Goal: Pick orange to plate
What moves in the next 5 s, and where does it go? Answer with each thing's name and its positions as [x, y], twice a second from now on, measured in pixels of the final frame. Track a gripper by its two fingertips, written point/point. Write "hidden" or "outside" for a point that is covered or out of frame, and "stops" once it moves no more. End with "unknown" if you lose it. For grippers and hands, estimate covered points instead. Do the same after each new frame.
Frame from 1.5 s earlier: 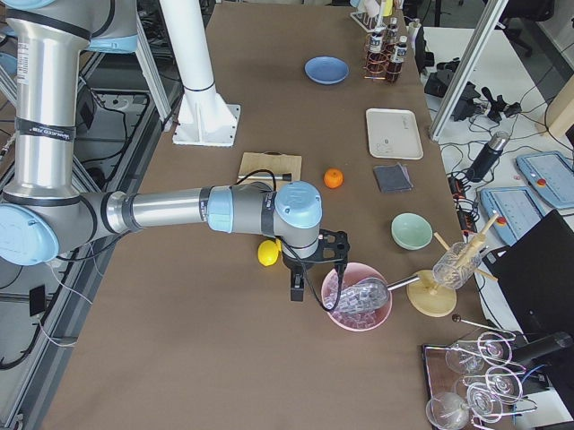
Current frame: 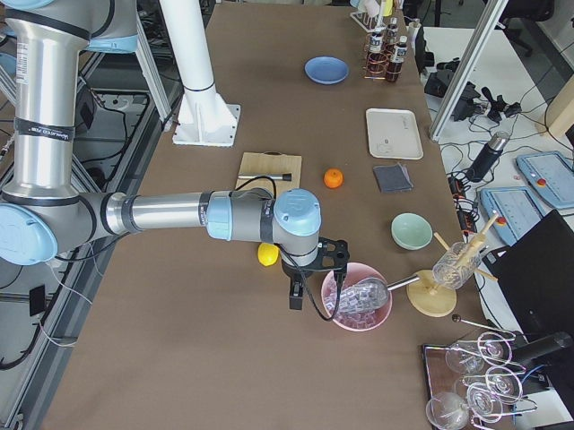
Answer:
robot's left gripper: outside outside outside outside outside outside outside outside outside [331, 1]/[326, 7] [329, 24]/[326, 29]
robot's right gripper: [302, 270]/[298, 303] [305, 265]/[303, 298] [306, 263]/[303, 295] [305, 262]/[303, 295] [306, 261]/[304, 294] [307, 261]/[304, 293] [307, 261]/[305, 293] [309, 259]/[306, 292] [313, 257]/[310, 289] [322, 246]/[320, 277] [330, 231]/[330, 260]

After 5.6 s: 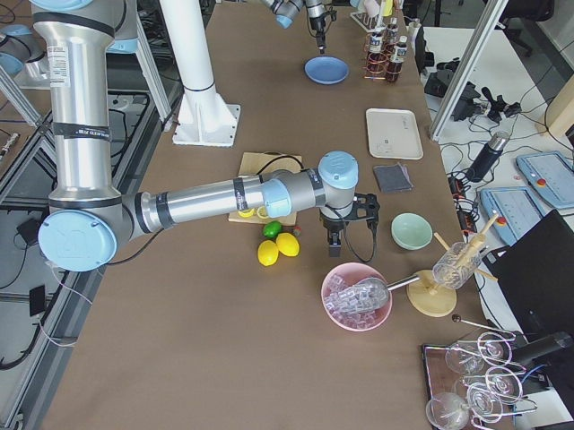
blue plate: [326, 70] [326, 70] [326, 70] [323, 70] [317, 74] [317, 86] [317, 98] [316, 110] [312, 122] [310, 128] [310, 128]
robot's left gripper: [323, 50]/[321, 55] [322, 55]/[320, 59] [317, 60]/[316, 65] [315, 62]/[314, 65] [320, 59]/[320, 60] [332, 57]/[332, 57] [326, 76]/[326, 76] [310, 101]/[311, 101] [305, 109]/[305, 109] [306, 105]/[308, 108] [307, 101]/[310, 106]
robot's right gripper: [332, 225]/[333, 253] [335, 222]/[334, 248] [335, 218]/[333, 245] [336, 214]/[335, 241] [336, 212]/[336, 239] [339, 202]/[338, 227] [343, 179]/[341, 202] [341, 165]/[339, 186] [336, 160]/[333, 180] [336, 162]/[335, 180] [333, 171]/[332, 187]

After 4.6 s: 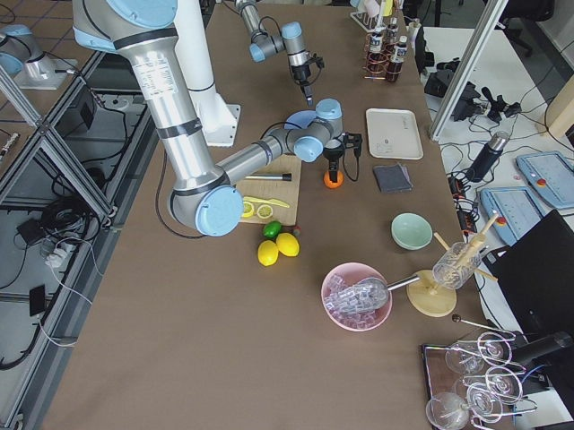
orange: [333, 178] [333, 178] [336, 166] [327, 140] [316, 127] stops
robot's left gripper: [306, 103]/[309, 107] [308, 101]/[311, 106] [318, 92]/[319, 98] [328, 66]/[325, 74] [337, 41]/[333, 49] [342, 24]/[339, 31] [342, 16]/[338, 22] [341, 9]/[337, 15] outside/[323, 3] outside outside
robot's right gripper: [336, 164]/[335, 182] [333, 173]/[332, 188] [335, 160]/[335, 174] [328, 134]/[326, 148] [315, 120]/[313, 133] [312, 122]/[310, 134] [312, 118]/[309, 132] [319, 105]/[315, 120] [325, 109]/[322, 126] [333, 156]/[334, 177] [330, 231]/[333, 258]

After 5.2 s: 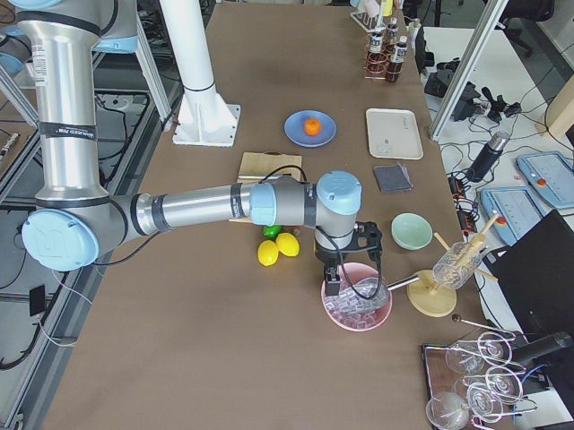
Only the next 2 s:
robot's right gripper: [325, 259]/[329, 290] [312, 282]/[312, 317] [312, 281]/[311, 316] [315, 279]/[314, 313] [315, 278]/[315, 313]

